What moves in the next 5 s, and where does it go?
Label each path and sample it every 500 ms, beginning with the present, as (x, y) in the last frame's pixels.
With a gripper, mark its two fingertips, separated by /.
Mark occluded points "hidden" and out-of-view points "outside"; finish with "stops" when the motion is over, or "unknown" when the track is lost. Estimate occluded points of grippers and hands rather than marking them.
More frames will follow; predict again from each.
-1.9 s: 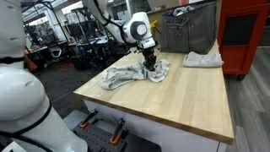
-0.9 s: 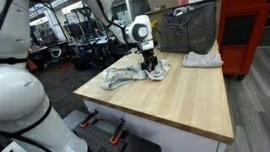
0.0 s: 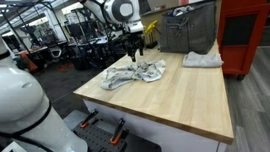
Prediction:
patterned white and blue towel: (133, 74) (133, 74) (133, 74) (133, 74) (133, 74) (131, 74) (129, 75) (127, 75) stops
gripper: (135, 62)/(142, 56) (117, 57)/(121, 51) (103, 65)/(105, 60) (106, 78)/(110, 72) (108, 89)/(111, 85) (106, 86)/(107, 85) (99, 88)/(99, 87) (92, 87)/(92, 87) (94, 85)/(93, 83) (104, 67)/(103, 63) (115, 52)/(115, 47)

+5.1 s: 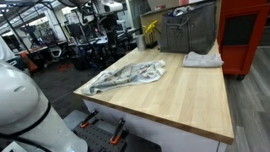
patterned white and blue towel: (125, 76) (125, 76) (125, 76) (125, 76) (125, 76) (125, 76) (125, 76) (125, 76) (126, 76) (127, 76) (131, 76)
gripper: (117, 51)/(118, 46) (126, 54)/(128, 50) (117, 63)/(122, 57) (133, 69)/(139, 62) (130, 70)/(135, 63) (139, 73)/(144, 66) (147, 74)/(151, 70) (153, 70)/(153, 70) (154, 73)/(155, 73) (161, 74)/(161, 74) (167, 74)/(167, 74)

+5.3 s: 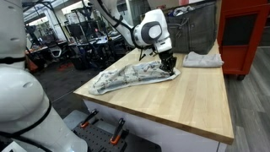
patterned white and blue towel: (134, 76) (139, 76) (142, 76) stops
gripper: (172, 75)/(173, 75) (180, 79)/(181, 79) (182, 81)/(184, 80) (170, 81)/(179, 74) (153, 54)/(163, 44) (113, 46)/(122, 40) (109, 62)/(116, 56) (113, 77)/(119, 72) (114, 84)/(117, 80) (113, 84)/(113, 84) (109, 83)/(109, 83)

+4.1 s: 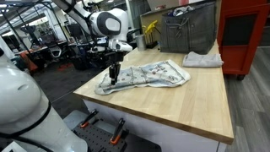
gripper: (114, 84)/(115, 82) (112, 83)/(112, 83) (108, 84)/(108, 84) (108, 87)/(108, 87) (107, 90)/(107, 90) (108, 90)/(108, 90) (107, 92)/(107, 92) (104, 97)/(104, 97) (101, 102)/(101, 102) (111, 94)/(111, 94) (116, 74)/(116, 74)

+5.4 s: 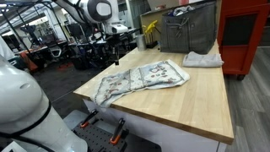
gripper: (118, 65)/(118, 65) (119, 67)/(119, 67) (116, 71)/(116, 71) (109, 75)/(109, 75) (109, 75)/(109, 75) (109, 76)/(109, 76) (108, 73)/(108, 73) (113, 70)/(113, 70) (113, 68)/(113, 68) (114, 66)/(114, 66) (122, 58)/(122, 58)

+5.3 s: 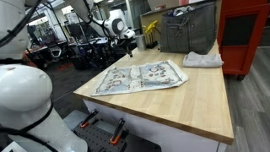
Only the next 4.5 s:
gripper: (132, 57)/(132, 56) (150, 61)/(150, 61) (159, 61)/(159, 61) (160, 63)/(160, 63) (162, 62)/(162, 61) (165, 60)/(165, 60) (164, 61)/(165, 60) (157, 56)/(160, 51) (147, 42)/(147, 38) (138, 42)/(134, 40)

